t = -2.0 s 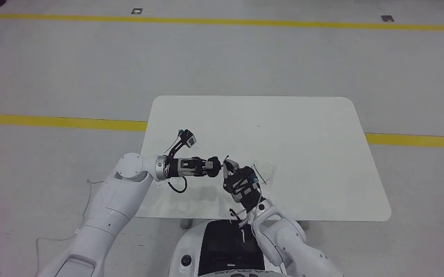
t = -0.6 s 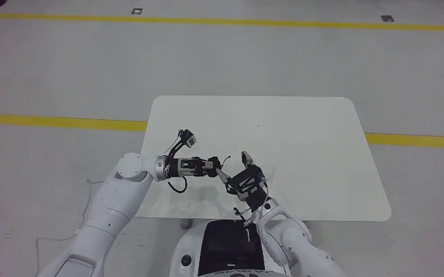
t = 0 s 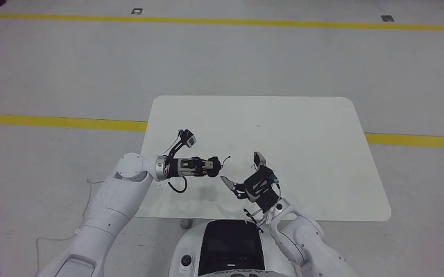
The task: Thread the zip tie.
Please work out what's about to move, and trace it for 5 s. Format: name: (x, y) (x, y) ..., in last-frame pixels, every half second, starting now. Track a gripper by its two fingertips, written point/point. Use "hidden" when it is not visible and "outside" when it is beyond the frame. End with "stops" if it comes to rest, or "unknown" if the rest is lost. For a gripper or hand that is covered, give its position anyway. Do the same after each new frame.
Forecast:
black zip tie: (224, 161) (224, 161) (217, 156) (206, 147) (199, 138) (199, 132) (200, 130) stops
black zip tie: (219, 166) (219, 166) (214, 162) (206, 154) (200, 145) (200, 139) stops
robot's left gripper: (220, 166)/(220, 165) (220, 166)/(220, 165) (221, 165)/(221, 165) (205, 153)/(205, 152) (204, 148)/(204, 148) (199, 138)/(198, 138) (202, 136)/(202, 136) stops
robot's right gripper: (219, 180)/(256, 153) (219, 180)/(256, 153) (219, 180)/(256, 153) (219, 180)/(256, 153) (219, 180)/(256, 153) (219, 180)/(256, 153) (219, 180)/(256, 153) (219, 180)/(256, 153) (208, 173)/(245, 144) (199, 170)/(236, 139) (199, 155)/(236, 124)

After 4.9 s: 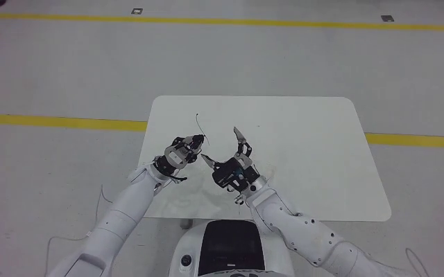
black zip tie: (201, 129) (201, 129) (201, 129) (201, 129) (201, 129) (201, 129) (201, 129) (201, 130) (203, 132) (204, 134) (206, 137)
robot's right gripper: (200, 157)/(237, 127) (197, 155)/(234, 124) (200, 158)/(238, 127) (199, 150)/(224, 129) (199, 145)/(213, 133) (200, 144)/(212, 135) (204, 144)/(212, 137) (204, 145)/(211, 138) (207, 141)/(207, 141) (209, 142)/(210, 141) (212, 143)/(212, 143)

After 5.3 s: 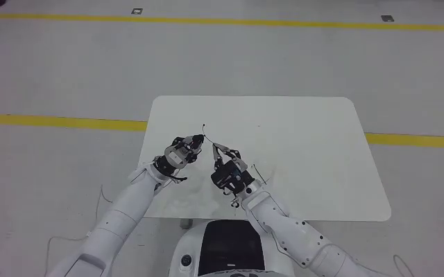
black zip tie: (208, 139) (210, 141) (211, 143) (212, 144) (213, 146) (214, 148) (215, 148) (216, 144) stops
robot's right gripper: (213, 144)/(213, 143) (212, 145)/(213, 144) (212, 146)/(213, 145) (213, 147)/(213, 146) (214, 148)/(214, 148) (214, 150)/(214, 149) (216, 150)/(216, 150) (207, 166)/(237, 145) (209, 170)/(241, 147) (224, 162)/(256, 143) (235, 156)/(264, 141)

